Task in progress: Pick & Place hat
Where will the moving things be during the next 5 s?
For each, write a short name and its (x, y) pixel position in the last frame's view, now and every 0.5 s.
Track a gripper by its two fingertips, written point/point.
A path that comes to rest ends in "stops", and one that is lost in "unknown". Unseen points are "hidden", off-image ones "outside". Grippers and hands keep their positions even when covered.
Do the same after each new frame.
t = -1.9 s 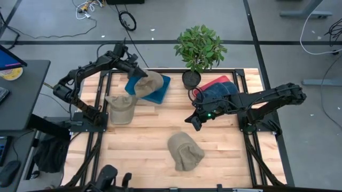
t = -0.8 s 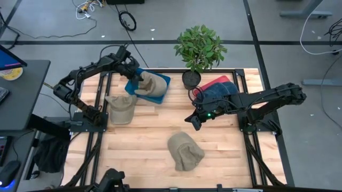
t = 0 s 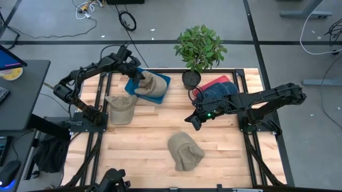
robot's left gripper: (144, 78)/(145, 79) (148, 75)/(149, 78) (149, 73)/(151, 76) (150, 78)/(150, 79) (142, 94)/(143, 98) (136, 88)/(138, 92) (134, 86)/(137, 90) (128, 83)/(132, 87) (138, 93)/(140, 97) (146, 96)/(148, 101) (150, 98)/(151, 103)
robot's right gripper: (185, 121)/(185, 121) (185, 121)/(185, 121) (185, 121)/(185, 121) (185, 121)/(185, 121) (185, 121)/(185, 121) (185, 121)/(185, 121) (185, 121)/(185, 121) (185, 122)/(185, 122) (189, 125)/(189, 125) (211, 153)/(212, 152) (199, 168)/(207, 163)

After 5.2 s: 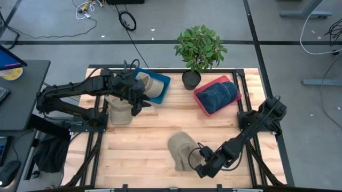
khaki baseball cap: (185, 151) (185, 151) (185, 151) (185, 151) (183, 150) (182, 150) (184, 147) (186, 130) (186, 111) (189, 100) (192, 96)
robot's left gripper: (150, 100)/(151, 105) (152, 100)/(153, 105) (156, 104)/(157, 108) (158, 108)/(159, 112) (158, 109)/(159, 113) (158, 109)/(159, 113) (159, 108)/(159, 113) (160, 104)/(161, 108) (160, 105)/(162, 106) (170, 118)/(171, 115) (178, 112)/(179, 107)
robot's right gripper: (199, 173)/(208, 167) (201, 173)/(208, 170) (197, 162)/(203, 160) (197, 159)/(203, 156) (192, 155)/(198, 152) (195, 156)/(195, 155) (192, 150)/(192, 150) (189, 128)/(189, 128) (187, 111)/(187, 111) (191, 100)/(191, 100) (193, 97)/(193, 97)

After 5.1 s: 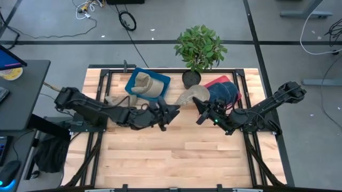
khaki baseball cap: (193, 95) (193, 95) (192, 95) (192, 95) (189, 97) (183, 101) (177, 105) (158, 93) (149, 83) stops
robot's left gripper: (179, 111)/(180, 106) (179, 103)/(179, 98) (181, 97)/(180, 92) (182, 93)/(182, 92) (183, 94)/(183, 94) (184, 92)/(184, 92) (175, 92)/(175, 92) (160, 83)/(160, 83) (149, 74)/(149, 74) stops
robot's right gripper: (193, 97)/(193, 97) (193, 98)/(193, 98) (192, 98)/(192, 98) (191, 99)/(191, 99) (188, 106)/(190, 102) (192, 126)/(194, 113) (197, 129)/(198, 117) (194, 127)/(196, 118) (189, 106)/(192, 102) (187, 94)/(191, 93) (187, 93)/(191, 92)

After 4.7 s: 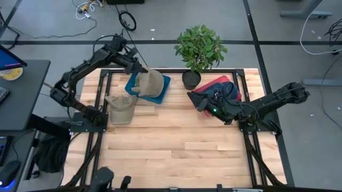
robot's left gripper: (148, 72)/(148, 72) (150, 73)/(150, 73) (148, 70)/(148, 70) (143, 70)/(143, 70) (139, 69)/(139, 69) (139, 71)/(139, 71) (136, 70)/(137, 70) (139, 72)/(140, 73) (138, 71)/(142, 75) (136, 70)/(141, 75) (133, 61)/(138, 65)

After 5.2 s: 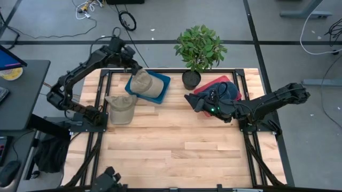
robot's left gripper: (137, 63)/(142, 68) (135, 72)/(140, 76) (135, 68)/(139, 72) (127, 76)/(131, 80) (118, 86)/(121, 91) (118, 90)/(122, 94) (116, 95)/(119, 98) (117, 96)/(120, 99) (115, 98)/(120, 100) (110, 99)/(115, 100) (110, 100)/(115, 101)
robot's right gripper: (185, 95)/(189, 94) (185, 95)/(189, 94) (184, 96)/(189, 95) (184, 97)/(188, 96) (182, 102)/(186, 99) (181, 106)/(185, 103) stops

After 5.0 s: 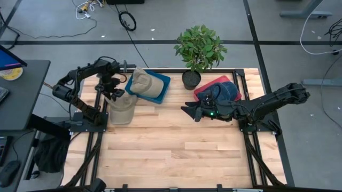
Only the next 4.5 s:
khaki baseball cap: (121, 109) (121, 108) (122, 109) (124, 108) (125, 106) (127, 105) (132, 98) (137, 89) (142, 80) (145, 72)
robot's left gripper: (110, 100)/(115, 101) (114, 97)/(119, 97) (113, 104)/(118, 104) (115, 108)/(117, 108) (117, 105)/(117, 105) (120, 96)/(120, 96) (124, 95)/(124, 95) (131, 77)/(131, 77) (136, 62)/(136, 62) (146, 64)/(146, 64)

